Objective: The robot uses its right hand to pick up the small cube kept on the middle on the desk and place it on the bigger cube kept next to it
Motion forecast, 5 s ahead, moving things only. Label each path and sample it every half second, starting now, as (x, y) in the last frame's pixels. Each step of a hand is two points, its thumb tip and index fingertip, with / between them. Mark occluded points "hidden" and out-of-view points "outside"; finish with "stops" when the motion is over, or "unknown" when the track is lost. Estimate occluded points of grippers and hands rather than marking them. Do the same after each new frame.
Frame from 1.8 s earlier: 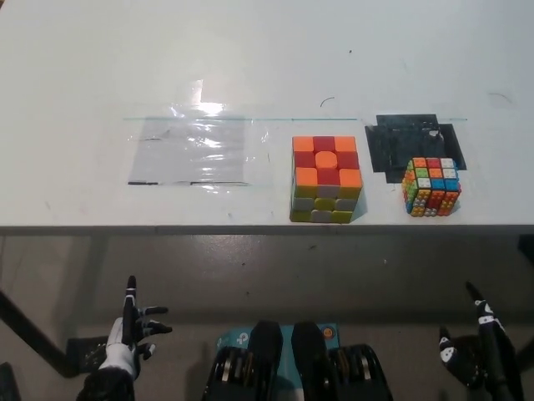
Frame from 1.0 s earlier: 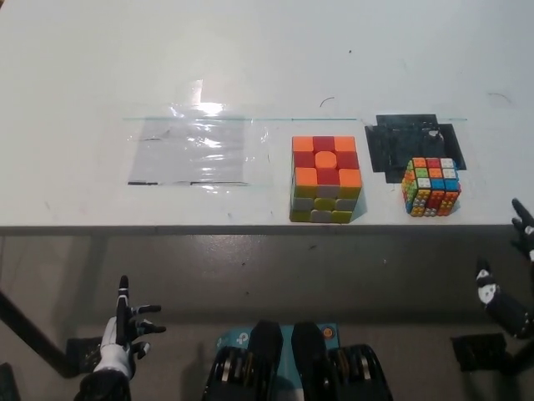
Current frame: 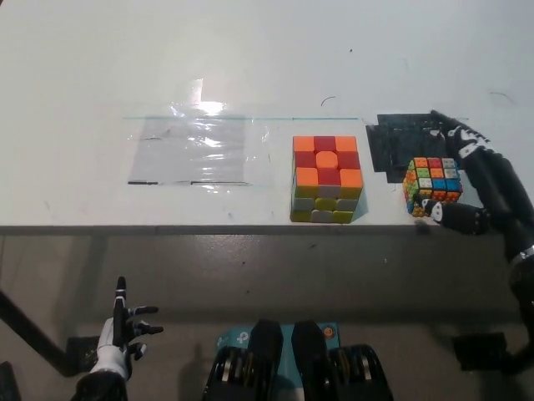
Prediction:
small multicolored puzzle cube: (431, 186) (431, 186) (426, 176) (417, 168) (395, 169) (391, 173) (390, 176) (399, 164) (402, 130) (370, 106) (334, 110)
left robot hand: (121, 278)/(158, 310) (123, 272)/(159, 304) (123, 267)/(158, 299) (123, 261)/(158, 293) (124, 253)/(159, 286) (123, 253)/(158, 286) (123, 253)/(157, 286) (122, 254)/(157, 287) (121, 260)/(156, 293) (120, 268)/(155, 301) (119, 273)/(153, 306)
right robot hand: (416, 198)/(432, 112) (409, 195)/(421, 123) (401, 190)/(413, 125) (390, 185)/(399, 127) (368, 185)/(370, 127) (365, 188)/(364, 139) (365, 189)/(363, 146) (375, 178)/(372, 133) (379, 147)/(375, 101) (344, 126)/(341, 78) (308, 135)/(302, 83)

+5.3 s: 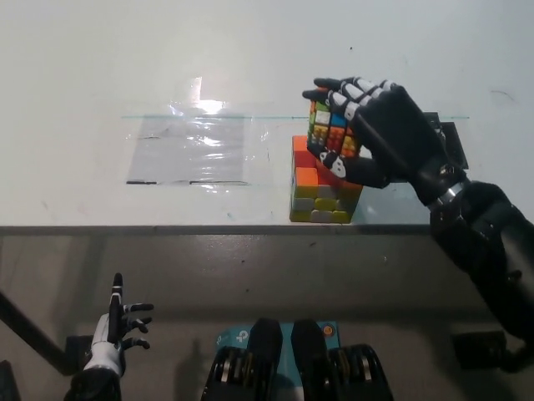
small multicolored puzzle cube: (335, 122) (340, 145) (323, 150) (328, 142) (353, 123) stops
left robot hand: (118, 274)/(153, 307) (118, 268)/(153, 301) (119, 267)/(153, 300) (118, 267)/(153, 300) (118, 267)/(152, 300) (118, 268)/(153, 300) (118, 277)/(151, 310) (116, 286)/(149, 318) stops
right robot hand: (310, 147)/(303, 94) (314, 166)/(311, 116) (296, 168)/(295, 120) (298, 169)/(295, 101) (314, 171)/(309, 99) (310, 171)/(302, 101) (296, 188)/(288, 116) (305, 244)/(298, 169) (381, 321)/(381, 257) (456, 342)/(468, 290) (467, 337)/(485, 290)

